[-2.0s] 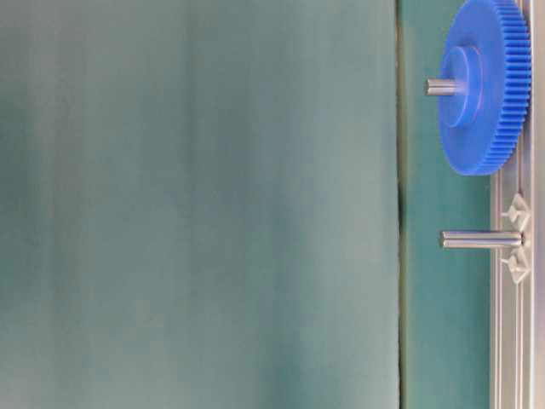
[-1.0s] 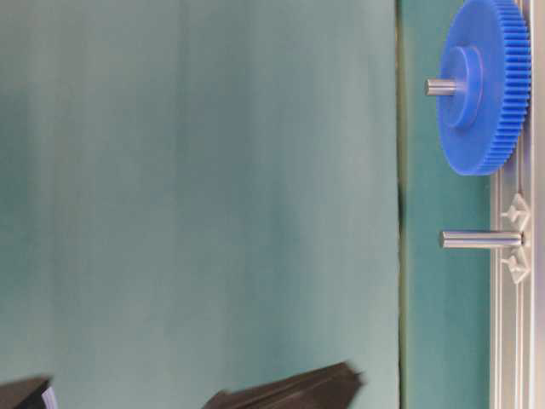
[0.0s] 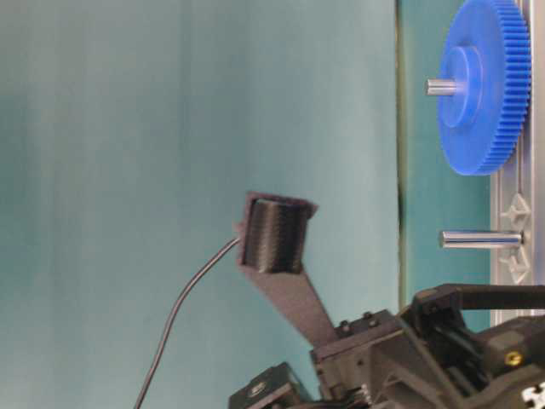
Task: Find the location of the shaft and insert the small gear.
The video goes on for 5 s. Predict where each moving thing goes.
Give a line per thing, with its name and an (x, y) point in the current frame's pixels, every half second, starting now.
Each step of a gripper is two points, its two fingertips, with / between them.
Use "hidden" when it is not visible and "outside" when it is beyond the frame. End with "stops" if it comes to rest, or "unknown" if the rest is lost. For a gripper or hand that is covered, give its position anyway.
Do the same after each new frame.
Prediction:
small blue gear: hidden hidden hidden (447, 241) (396, 229) (446, 211) (444, 217) (440, 225) (438, 229) (437, 237) (437, 239)
robot's left gripper: outside outside outside (382, 190)/(412, 197) (328, 185)/(351, 189) (397, 193)/(431, 199) (401, 250)/(433, 265) (393, 234)/(425, 245) (390, 239)/(420, 248) (394, 254)/(426, 267) (395, 256)/(427, 269)

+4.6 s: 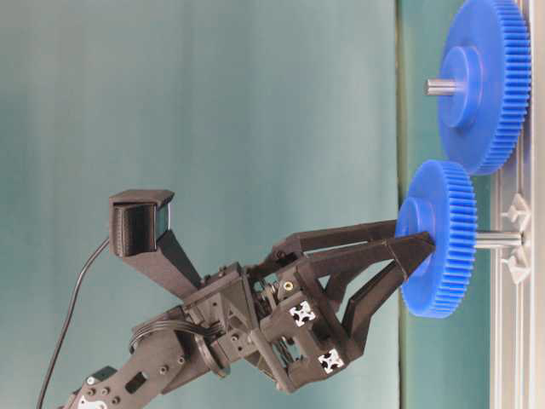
small blue gear: (437, 239) (437, 239) (437, 239) (438, 238) (437, 238) (437, 239) (437, 239) (437, 238) (439, 238) (479, 239) (479, 239)
robot's left gripper: (396, 255)/(427, 268) (396, 256)/(427, 269) (395, 254)/(427, 267) (390, 249)/(426, 261) (382, 240)/(419, 247) (376, 237)/(413, 238) (324, 209)/(346, 201) (313, 199)/(313, 198) (380, 207)/(381, 206) (375, 225)/(377, 224) (344, 234)/(345, 234)

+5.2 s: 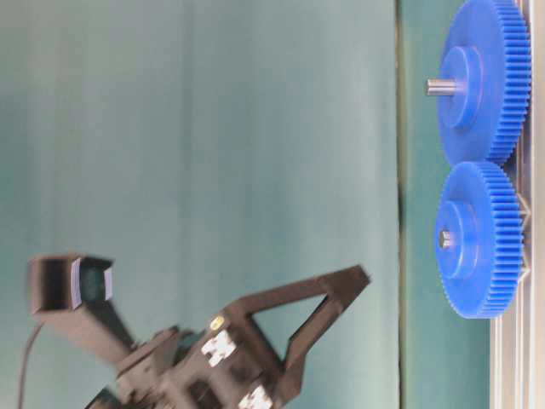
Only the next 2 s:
robot's left gripper: (319, 244)/(320, 244) (258, 313)/(257, 314) (205, 392)/(204, 395) outside outside

